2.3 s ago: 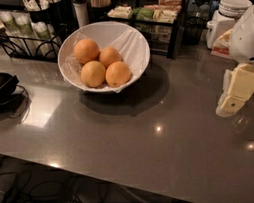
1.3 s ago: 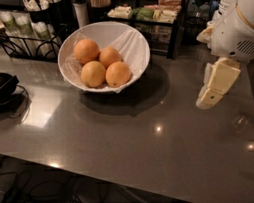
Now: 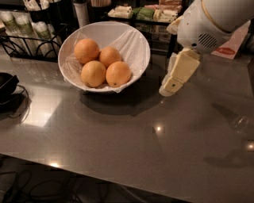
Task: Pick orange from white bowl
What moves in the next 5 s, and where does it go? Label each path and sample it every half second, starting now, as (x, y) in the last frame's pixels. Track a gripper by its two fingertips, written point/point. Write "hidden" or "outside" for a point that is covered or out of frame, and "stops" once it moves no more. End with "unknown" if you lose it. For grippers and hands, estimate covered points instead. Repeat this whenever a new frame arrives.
robot gripper: (163, 93)/(168, 30) (149, 91)/(154, 31) (137, 89)/(146, 32) (123, 84)/(137, 31) (115, 82)/(133, 32) (114, 80)/(129, 36) (114, 77)/(127, 39) (114, 79)/(129, 39) (113, 77)/(128, 41) (113, 78)/(128, 42) (113, 80)/(128, 43)

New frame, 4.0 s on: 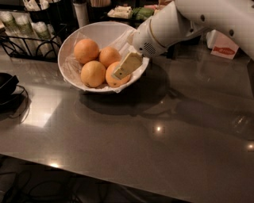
robot gripper: (113, 77)/(128, 41) (113, 78)/(128, 42) (113, 80)/(128, 43) (113, 82)/(127, 46) (108, 81)/(121, 48) (109, 82)/(122, 52) (110, 84)/(122, 56) (110, 86)/(122, 60) (110, 87)/(121, 63) stops

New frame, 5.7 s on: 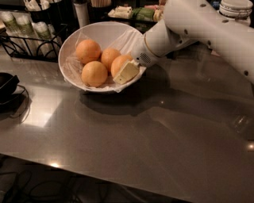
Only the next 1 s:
orange: (123, 67) (126, 54) (129, 42)
robot gripper: (115, 81)/(126, 57) (118, 70)/(130, 44) (121, 61)/(133, 32)

